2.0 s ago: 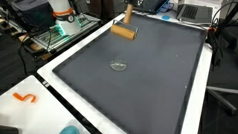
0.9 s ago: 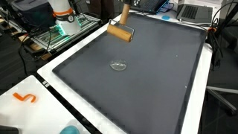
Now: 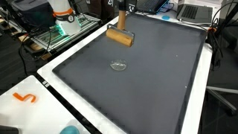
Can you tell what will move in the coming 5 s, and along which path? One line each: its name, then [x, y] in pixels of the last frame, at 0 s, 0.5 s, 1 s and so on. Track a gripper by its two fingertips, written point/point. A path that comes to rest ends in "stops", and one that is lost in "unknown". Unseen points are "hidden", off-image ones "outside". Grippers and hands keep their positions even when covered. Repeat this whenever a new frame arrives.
wooden roller: [120, 32] [115, 37] [107, 43] [100, 50] [95, 55] [93, 57] [92, 58] [92, 59] [93, 60] [94, 60] [96, 58]
gripper: [122, 10]/[128, 8] [113, 19]/[120, 13] [97, 27]/[106, 18] [84, 35]/[94, 24] [75, 42]/[85, 30] [71, 45]/[82, 33] [70, 46]/[81, 34] [71, 49]/[82, 37] [72, 50]/[82, 38] [75, 51]/[85, 40] [81, 49]/[90, 38]

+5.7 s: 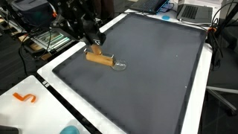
wooden roller: [99, 56] [101, 49] [105, 40] [109, 30] [113, 21] [113, 19] [112, 21] [111, 35] [109, 49] [111, 55] [113, 58]
gripper: [89, 45]/[96, 35] [95, 35]/[100, 27] [104, 24]/[105, 17] [113, 9]/[110, 5] outside outside outside [111, 22]/[105, 17] [115, 35]/[108, 30] [116, 42]/[109, 37] [118, 46]/[111, 41]

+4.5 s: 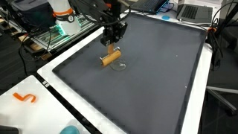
wooden roller: [111, 55] [113, 58] [115, 60] [116, 61] [116, 61] [117, 62] [118, 62] [119, 62] [121, 63] [122, 65] [124, 66]
gripper: [116, 42]/[109, 37] [118, 46]/[111, 41] [120, 48]/[113, 43] [121, 49]/[113, 44] [122, 50]/[114, 45] [122, 50]/[115, 45] [123, 51]/[116, 46] [124, 52]/[117, 46] [125, 53]/[119, 48] [127, 54]/[120, 48] [129, 56]/[123, 50]

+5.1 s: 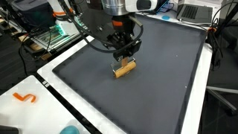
wooden roller: [125, 67] [135, 78] [139, 77] [143, 65] [143, 52] [140, 47] [135, 47] [131, 47] [129, 47] [129, 47] [131, 45]
gripper: [130, 56]/[123, 50] [141, 66]/[133, 60] [143, 65]/[136, 59] [147, 48]/[139, 44] [149, 30]/[142, 28] [145, 27]/[140, 25] [141, 27]/[137, 26] [138, 29]/[135, 28] [136, 30]/[133, 29] [136, 30]/[133, 29] [138, 29]/[135, 27]

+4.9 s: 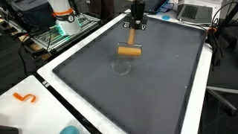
wooden roller: [130, 45] [134, 43] [137, 41] [139, 40] [137, 42] [130, 43] [118, 42] [110, 47] [111, 55] [110, 60] [110, 65]
gripper: [137, 29]/[135, 28] [141, 26]/[138, 25] [144, 24]/[141, 23] [145, 23]/[143, 22] [143, 25]/[142, 22] [134, 27]/[133, 21] [115, 27]/[115, 18] [104, 36]/[104, 25] [104, 49]/[104, 36] [102, 57]/[101, 43] [101, 63]/[101, 49]

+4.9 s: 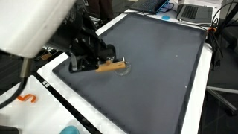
wooden roller: [110, 64] [111, 66] [112, 66] [114, 67] [117, 67] [117, 62] [118, 54] [121, 45] [123, 37] [124, 34] [124, 34]
gripper: [101, 63]/[100, 49] [103, 65]/[102, 51] [105, 64]/[104, 50] [108, 65]/[106, 51] [112, 65]/[110, 51] [116, 57]/[113, 45] [119, 41]/[116, 31] [125, 27]/[122, 20] [127, 18]/[124, 13] [129, 14]/[126, 12] [129, 14]/[127, 12]

